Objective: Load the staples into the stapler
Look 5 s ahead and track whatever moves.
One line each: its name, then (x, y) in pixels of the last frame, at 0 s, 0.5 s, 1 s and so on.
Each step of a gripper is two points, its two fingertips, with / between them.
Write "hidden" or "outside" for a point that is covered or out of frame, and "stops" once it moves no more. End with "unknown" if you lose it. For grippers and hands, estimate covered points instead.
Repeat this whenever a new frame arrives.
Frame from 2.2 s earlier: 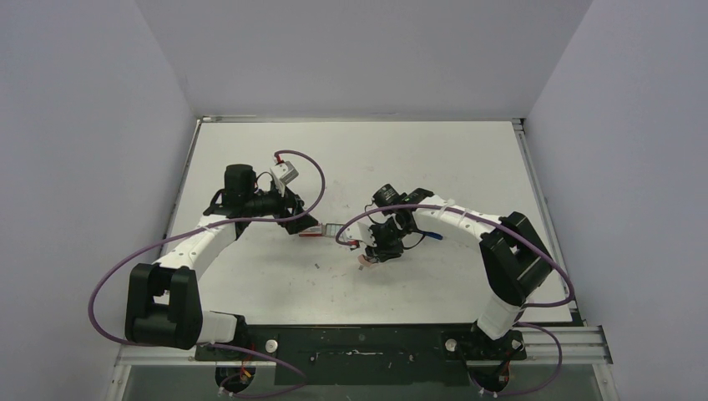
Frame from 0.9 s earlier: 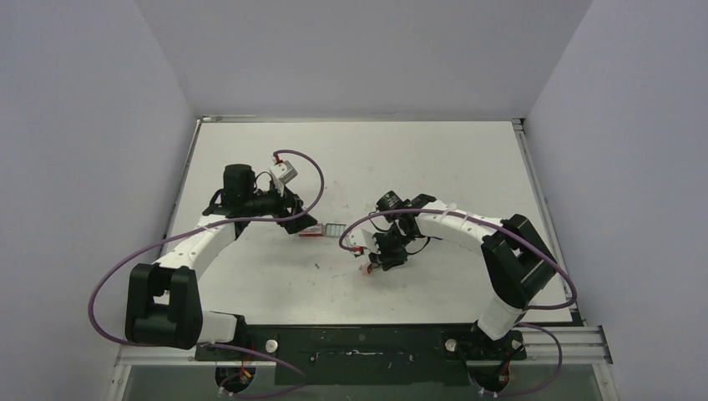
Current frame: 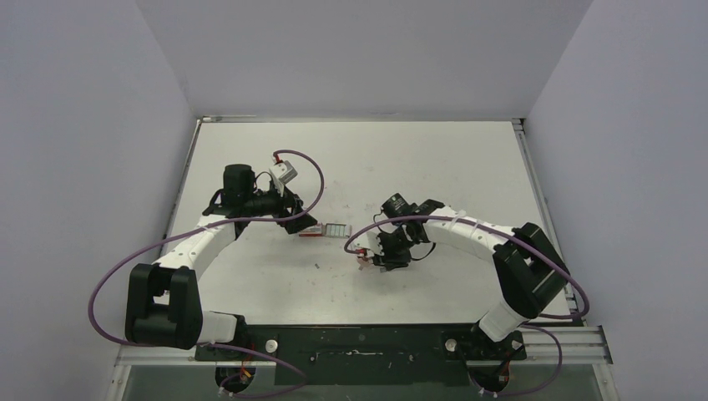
robot's left gripper: (304, 203)/(317, 220) (302, 202)/(316, 220) (302, 202)/(316, 220) (302, 202)/(316, 220) (302, 201)/(316, 220) (305, 197)/(319, 218) (337, 192)/(338, 226) (364, 217)/(357, 239) (369, 232)/(364, 244) (369, 235)/(367, 241) (369, 236)/(369, 238)
robot's right gripper: (387, 269)/(385, 262) (390, 277)/(388, 268) (387, 274)/(384, 264) (384, 272)/(383, 265) (383, 272)/(382, 267) (384, 266)/(382, 262) (370, 235)/(369, 232) (370, 238)/(369, 235) stops

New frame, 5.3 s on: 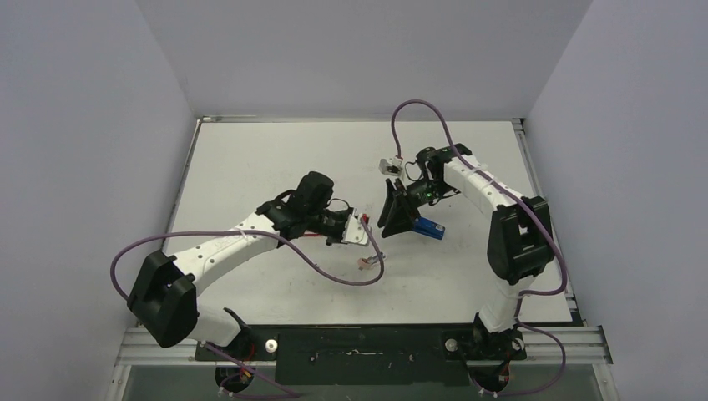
robot's left gripper: (367, 237)/(366, 239) (361, 212)/(362, 214) (371, 212)/(371, 212) (376, 211)/(376, 211) stops
robot's right gripper: (381, 235)/(378, 226) (390, 227)/(387, 218) (382, 215)/(383, 198) (382, 217)/(383, 198) (378, 218)/(378, 205) stops

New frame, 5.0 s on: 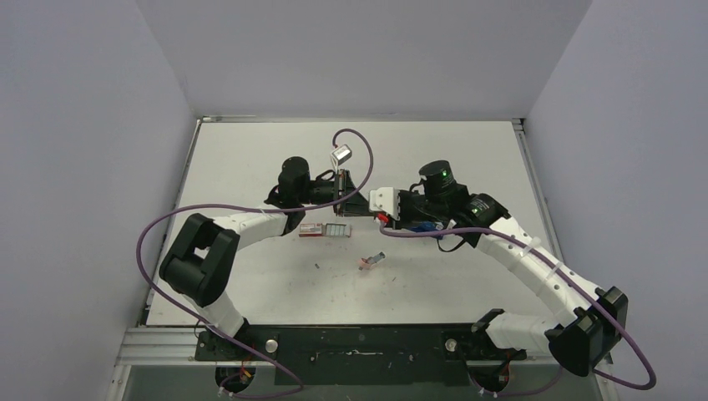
robot's left gripper: (378, 212)/(378, 211) (379, 211)/(379, 210) (381, 214)/(381, 213) (381, 214)/(381, 213) (381, 214)/(381, 213) (381, 214)/(381, 213) (381, 214)/(381, 213) (381, 214)/(381, 213) (362, 213)/(364, 218) (355, 256)/(360, 262) (351, 255)/(357, 262)
robot's right gripper: (381, 216)/(381, 205) (384, 216)/(384, 202) (382, 217)/(382, 206) (382, 216)/(382, 206) (382, 218)/(382, 209) (383, 217)/(383, 208) (383, 218)/(383, 209) (383, 216)/(384, 210) (395, 221)/(396, 215) (405, 227)/(406, 221) (404, 233)/(404, 228)

